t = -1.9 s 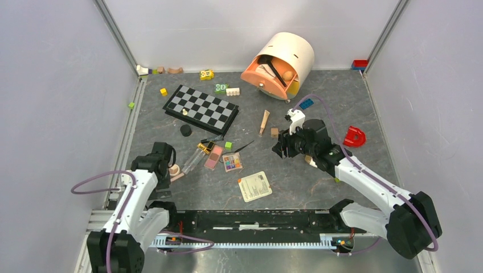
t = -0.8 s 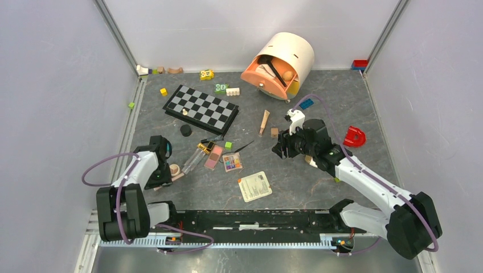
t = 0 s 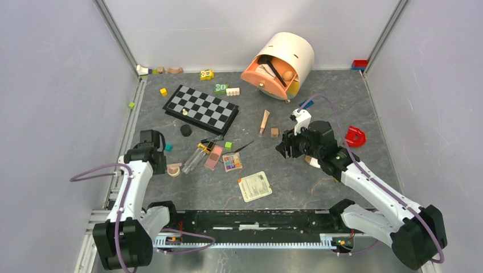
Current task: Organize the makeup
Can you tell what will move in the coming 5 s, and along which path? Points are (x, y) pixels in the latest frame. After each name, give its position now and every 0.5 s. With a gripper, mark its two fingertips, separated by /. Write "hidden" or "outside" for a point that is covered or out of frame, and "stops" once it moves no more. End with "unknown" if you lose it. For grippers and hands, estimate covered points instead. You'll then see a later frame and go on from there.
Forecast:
pink makeup stick: (166, 167) (215, 145) (236, 140) (251, 140) (264, 140) (269, 140) (271, 140) (275, 135) (281, 130) (285, 112) (274, 77)
robot's left gripper: (163, 168)/(163, 166) (208, 141)/(209, 140) (255, 140)/(256, 140) (266, 141)/(267, 142) (265, 135)/(266, 136) (270, 136)/(271, 137) (273, 138)/(273, 139) (272, 137)/(274, 139) (255, 126)/(268, 133) (212, 128)/(232, 127) (196, 128)/(218, 131)
robot's right gripper: (277, 147)/(286, 142) (277, 146)/(287, 141) (278, 145)/(288, 139) (279, 141)/(289, 135) (274, 147)/(283, 139) (268, 148)/(274, 140) (269, 145)/(271, 143) (270, 144)/(270, 144) (280, 138)/(280, 138) (288, 117)/(288, 117) (284, 81)/(284, 81)

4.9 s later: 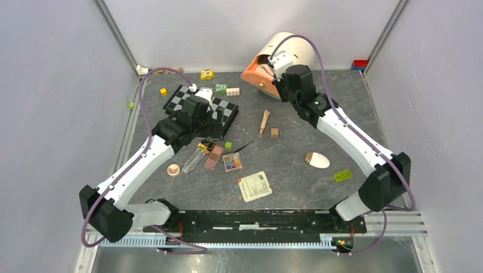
pink makeup stick: (275, 78) (268, 71) stops
colorful eyeshadow palette: (232, 161) (232, 161) (232, 161) (232, 161) (232, 161) (232, 161) (232, 161) (232, 161) (239, 163) (251, 164) (256, 164)
robot's left gripper: (198, 126)/(220, 129) (194, 135)/(215, 140) (193, 134)/(215, 138) (193, 134)/(214, 138) (196, 129)/(217, 133) (200, 132)/(222, 134) (214, 147)/(232, 149) (217, 161)/(235, 163) (224, 163)/(242, 166) (244, 165)/(261, 170) (243, 158)/(261, 165)
robot's right gripper: (284, 85)/(284, 85) (282, 68)/(282, 67) (280, 72)/(281, 71) (276, 73)/(282, 69) (291, 67)/(301, 63) (295, 122)/(307, 120) (292, 143)/(303, 141) stops

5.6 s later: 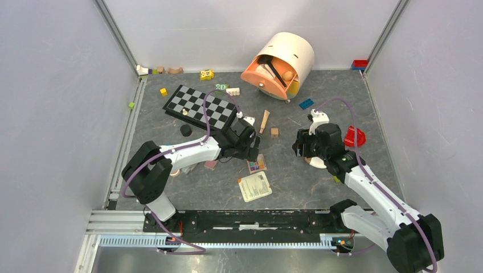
thin black loop tool: (235, 152) (235, 152) (235, 152) (235, 152) (235, 154) (236, 158) (237, 163) stops
robot's left gripper: (237, 152)/(255, 156) (235, 150)/(253, 154) (235, 148)/(253, 153) (234, 148)/(247, 152) (234, 151)/(242, 153) (238, 158)/(238, 158) (236, 162)/(236, 162) (235, 163)/(235, 163) (228, 162)/(239, 166) (220, 169)/(235, 174) (226, 174)/(233, 176)

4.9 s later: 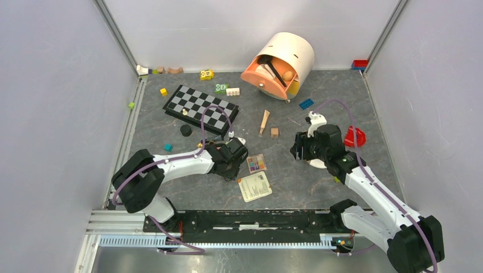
robot's left gripper: (225, 173)/(234, 176) (227, 174)/(232, 176) (229, 175)/(234, 177) (228, 172)/(234, 174) (221, 168)/(237, 173) (229, 169)/(237, 171) (229, 169)/(235, 171) (221, 162)/(238, 167) (220, 165)/(238, 170) stops

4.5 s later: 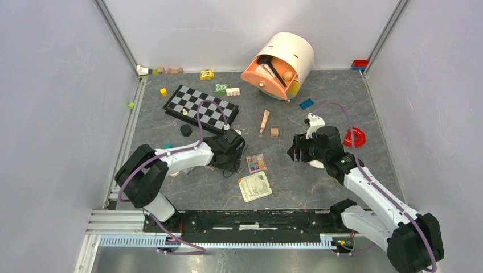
robot's left gripper: (222, 167)/(236, 170) (223, 167)/(237, 171) (229, 168)/(236, 170) (230, 167)/(237, 169) (232, 166)/(239, 168) (233, 163)/(243, 165) (228, 167)/(244, 172) (231, 168)/(242, 172) (232, 168)/(238, 170) (227, 167)/(233, 168) (234, 170)/(240, 171)

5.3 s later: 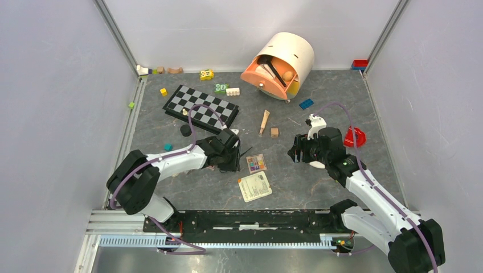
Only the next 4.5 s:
thin black loop tool: (235, 159) (235, 159) (235, 160) (235, 160) (235, 161) (236, 164) (237, 167) (241, 169) stops
robot's left gripper: (234, 169)/(239, 170) (222, 161)/(238, 163) (220, 160)/(236, 163) (223, 164)/(237, 168) (226, 165)/(234, 167) (227, 167)/(234, 169) (229, 173)/(236, 174) (232, 176)/(239, 176) stops
robot's right gripper: (288, 152)/(301, 149) (289, 152)/(301, 149) (289, 152)/(301, 149) (289, 152)/(301, 149) (289, 153)/(301, 150) (289, 153)/(301, 150) (289, 153)/(301, 150) (289, 153)/(301, 150) (288, 153)/(301, 150) (266, 165)/(273, 162)

